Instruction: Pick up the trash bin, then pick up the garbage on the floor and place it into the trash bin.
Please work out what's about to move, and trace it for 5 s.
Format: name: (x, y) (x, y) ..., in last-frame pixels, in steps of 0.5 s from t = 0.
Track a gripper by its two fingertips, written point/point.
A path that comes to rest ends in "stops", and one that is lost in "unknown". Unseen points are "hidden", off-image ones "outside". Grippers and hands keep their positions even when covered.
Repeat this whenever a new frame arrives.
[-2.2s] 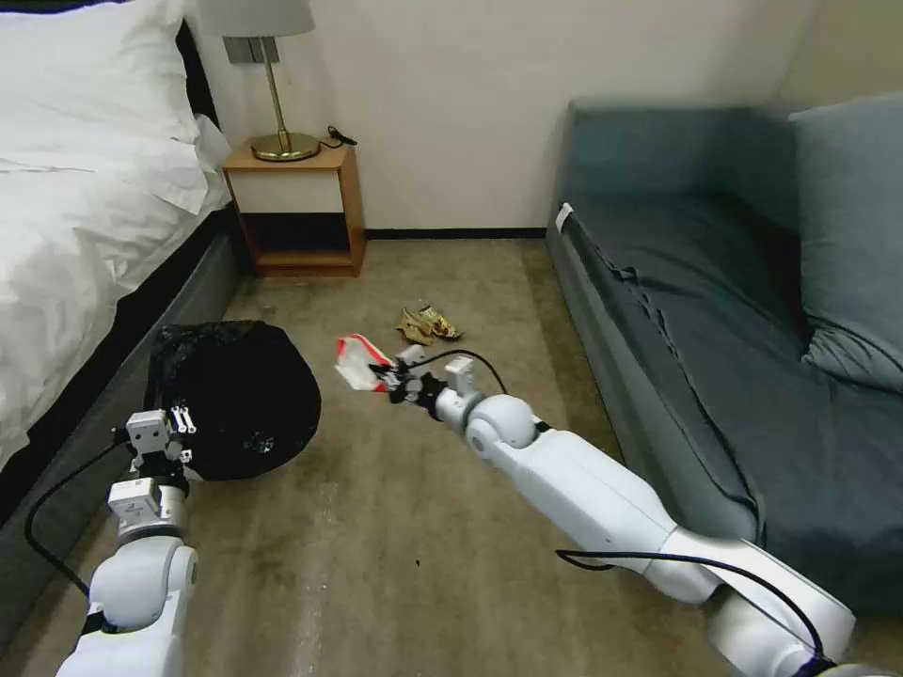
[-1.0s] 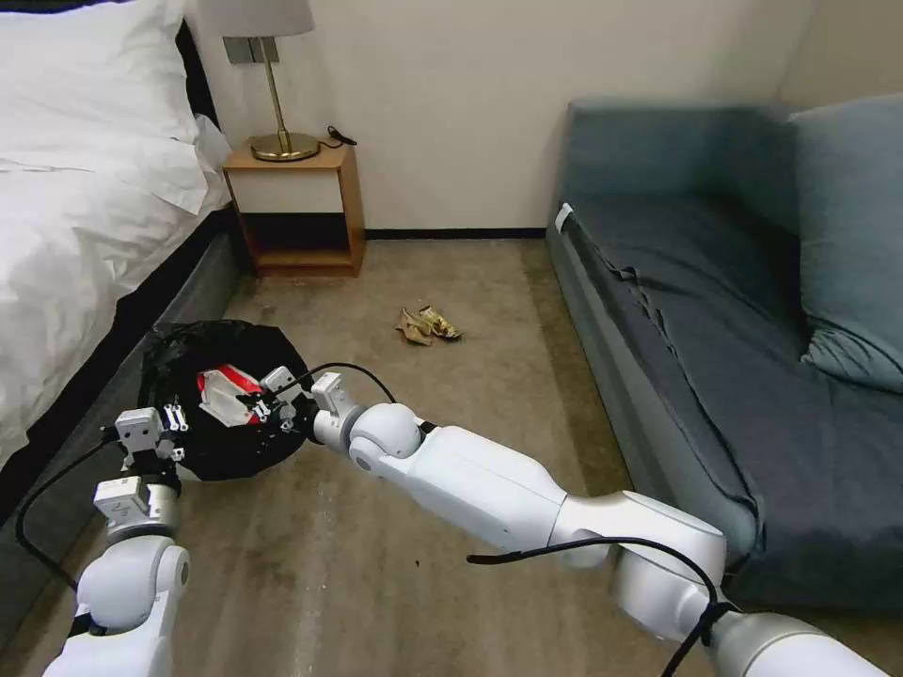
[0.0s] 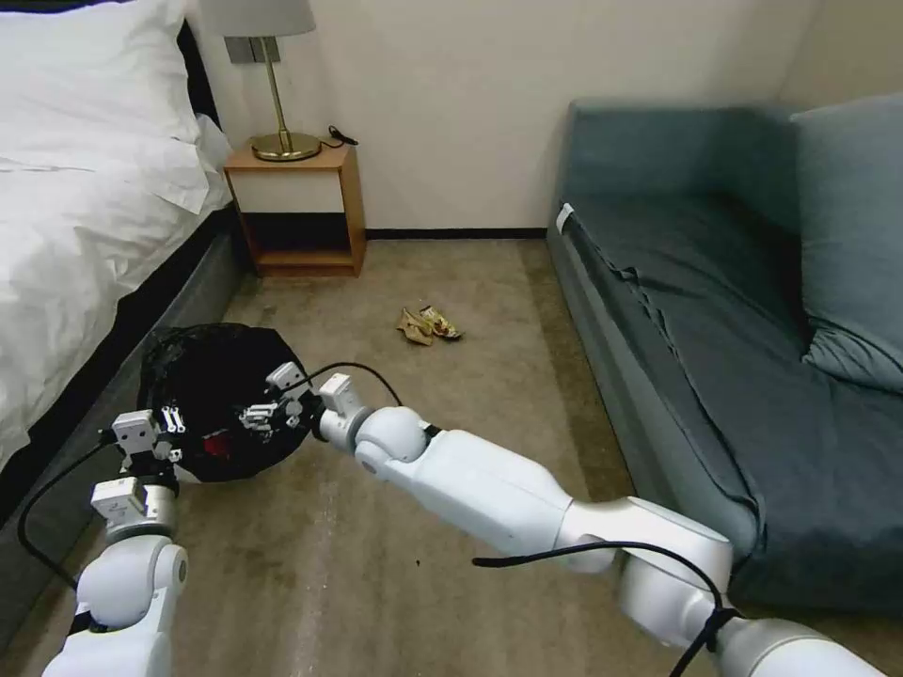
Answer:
white trash bin with black liner: (226, 403) (221, 399) (221, 399) (223, 403) (221, 405) (213, 408) (212, 409) (207, 413) stops
red and white wrapper: (217, 444) (214, 438) (213, 441) (215, 445) (211, 447) (202, 451) (202, 452) (198, 456) stops
crumpled brown paper: (413, 327) hidden (413, 327) (413, 327) (414, 328) (414, 333) (412, 344) (411, 355) (409, 372) (407, 392) (405, 414)
gold snack wrapper: (440, 323) (440, 323) (440, 323) (440, 323) (440, 324) (440, 329) (439, 338) (439, 350) (438, 366) (436, 386) (436, 407)
robot's left gripper: (162, 389)/(166, 388) (155, 383)/(159, 382) (162, 384)/(166, 383) (159, 390)/(163, 389) (156, 391)/(160, 390) (144, 393)/(148, 392) (145, 396)/(149, 395) stops
robot's right gripper: (266, 372)/(228, 403) (353, 305)/(305, 332) (461, 338)/(418, 346) (479, 376)/(438, 380) (477, 379)/(438, 381) (474, 382)/(434, 385) (471, 387)/(432, 390) (473, 389)/(434, 394) (472, 392)/(433, 397) stops

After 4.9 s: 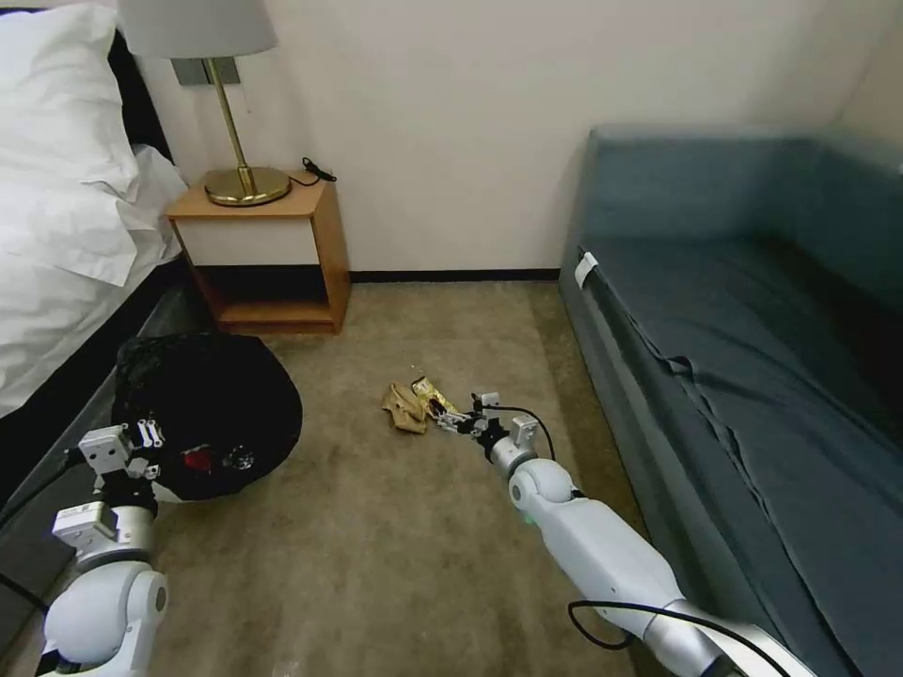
white trash bin with black liner: (207, 416) (203, 420) (202, 431) (205, 434) (206, 441) (207, 447) (221, 458) (223, 462) (223, 461) stops
red and white wrapper: (198, 458) (193, 463) (193, 474) (196, 477) (196, 485) (196, 490) (209, 499) (212, 503) (213, 501) (207, 498) (206, 497)
crumpled brown paper: (405, 409) (404, 433) (401, 461) (398, 493) (397, 512) (397, 515) (393, 514) (390, 511) (387, 509) (385, 505) (386, 488)
gold snack wrapper: (436, 402) (437, 426) (439, 454) (439, 483) (439, 503) stops
robot's left gripper: (138, 400)/(142, 399) (132, 404)/(137, 403) (129, 419)/(133, 418) (136, 418)/(141, 417) (134, 425)/(138, 424) (137, 435)/(142, 434) (158, 445)/(162, 444) (160, 452)/(164, 451) (159, 448)/(163, 447) (154, 443)/(158, 442) (151, 443)/(155, 442)
robot's right gripper: (472, 396)/(433, 401) (470, 401)/(431, 407) (471, 403)/(431, 410) (477, 411)/(438, 419) (469, 428)/(430, 442) (422, 468)/(387, 496) (414, 509)/(384, 542) (404, 507)/(374, 540) (398, 512)/(375, 537) (388, 519)/(381, 527) (388, 501)/(386, 502)

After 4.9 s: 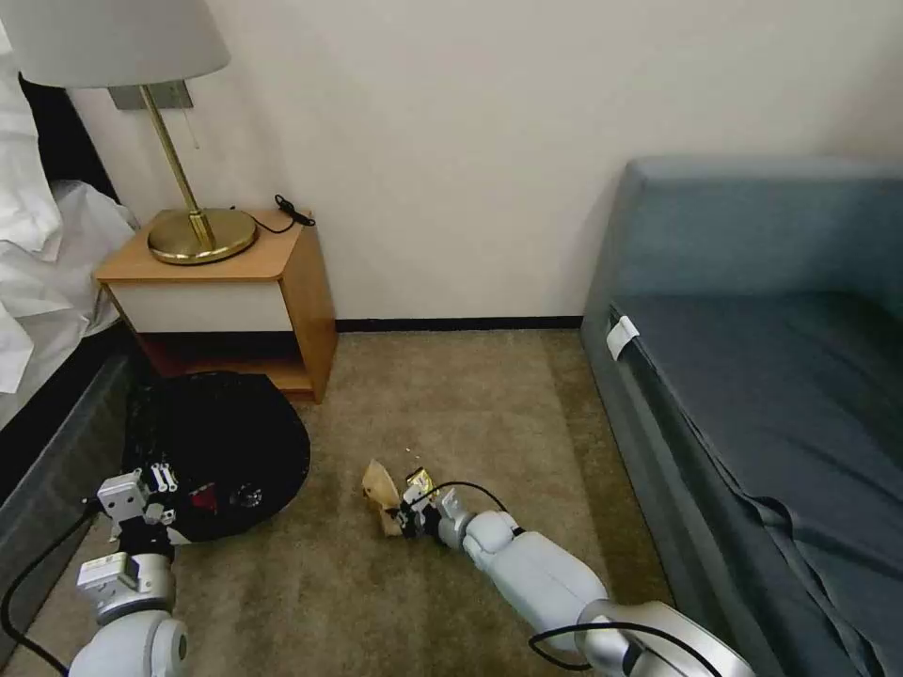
white trash bin with black liner: (217, 457) (224, 454) (253, 441) (272, 423) (271, 427) (271, 439) (271, 451) (266, 453) stops
red and white wrapper: (205, 498) (212, 495) (244, 481) (260, 461) hidden hidden hidden hidden hidden hidden hidden
crumpled brown paper: (384, 498) (395, 449) (413, 361) (309, 337) (291, 401) (277, 426) (264, 451) (270, 458) (271, 463) stops
robot's left gripper: (151, 443)/(155, 442) (159, 440)/(163, 439) (191, 424)/(195, 423) (213, 405)/(216, 404) (217, 405)/(220, 404) (221, 411)/(224, 410) (218, 411)/(218, 411) (204, 411)/(204, 411) (198, 417)/(198, 417) stops
robot's right gripper: (388, 506)/(387, 507) (400, 456)/(399, 457) (411, 365)/(410, 366) (315, 353)/(314, 354) (294, 418)/(293, 419) (295, 424)/(278, 439) (303, 420)/(265, 456) (328, 398)/(287, 432) (384, 376)/(341, 401) (436, 447)/(394, 467) (454, 516)/(412, 539)

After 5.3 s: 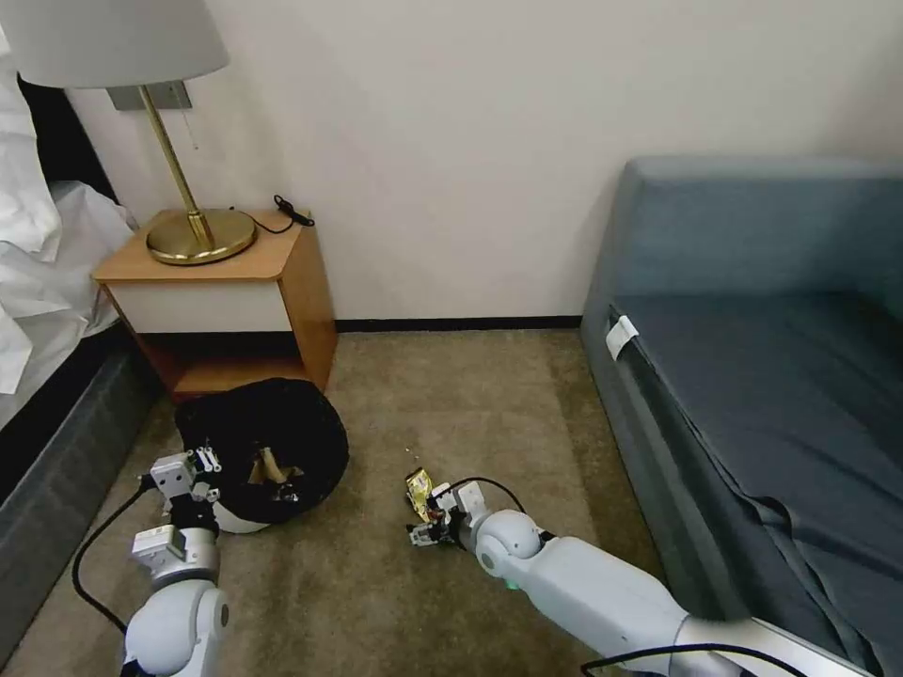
white trash bin with black liner: (261, 456) (269, 456) (273, 456) (274, 456) (275, 456) (275, 457) (279, 456) (279, 455) (279, 454) (279, 454) (266, 454)
gold snack wrapper: (435, 506) (432, 506) (428, 509) (427, 509) (426, 508) (425, 493) (426, 447) (380, 434) (323, 432) (295, 444) (284, 455)
robot's right gripper: (446, 506)/(407, 528) (459, 503)/(422, 525) (447, 514)/(427, 527) (439, 518)/(439, 518) (438, 511)/(438, 511) (438, 498)/(438, 498) (439, 450)/(439, 450) (412, 405)/(411, 405) (338, 410)/(337, 410) (310, 444)/(305, 447) (322, 441)/(294, 458)

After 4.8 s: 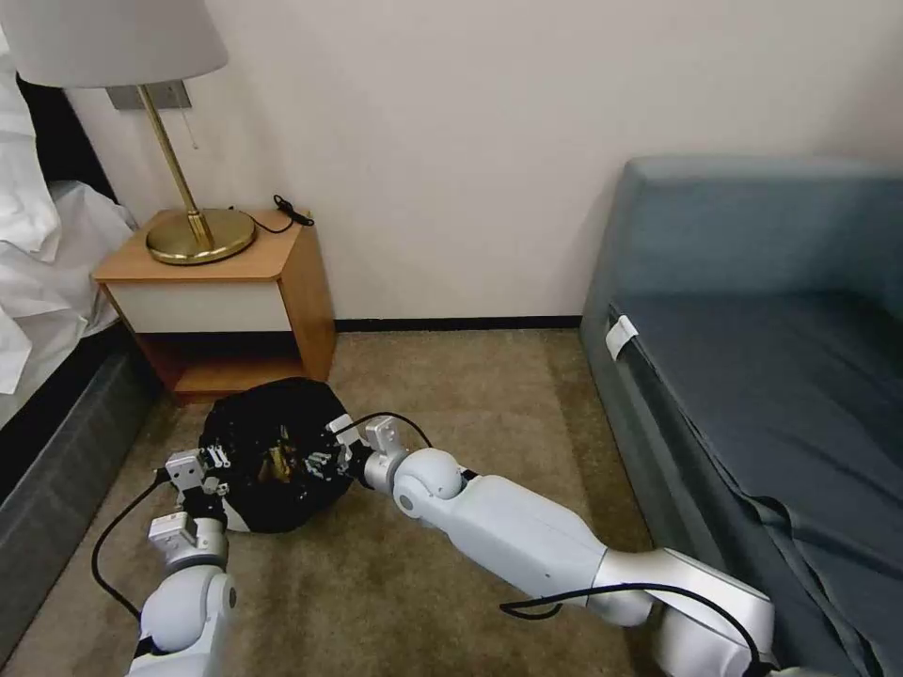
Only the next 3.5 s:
white trash bin with black liner: (278, 454) (248, 453) (219, 453) (197, 462) (189, 467) stops
crumpled brown paper: (278, 465) (259, 465) (239, 465) (209, 475) (195, 480) (195, 481) hidden hidden
gold snack wrapper: (289, 456) (275, 453) (261, 450) (227, 457) (210, 461) (209, 461) hidden hidden
robot's left gripper: (213, 428)/(213, 428) (196, 432)/(196, 432) (163, 437)/(163, 436) (140, 465)/(140, 465) (66, 509)/(108, 488) outside/(78, 461) (83, 436)/(170, 413) (126, 442)/(208, 428)
robot's right gripper: (315, 442)/(299, 451) (330, 406)/(286, 428) (378, 378)/(333, 393) (409, 375)/(365, 384) (427, 385)/(383, 392) (441, 375)/(397, 381) (522, 367)/(478, 369) (561, 371)/(515, 370)

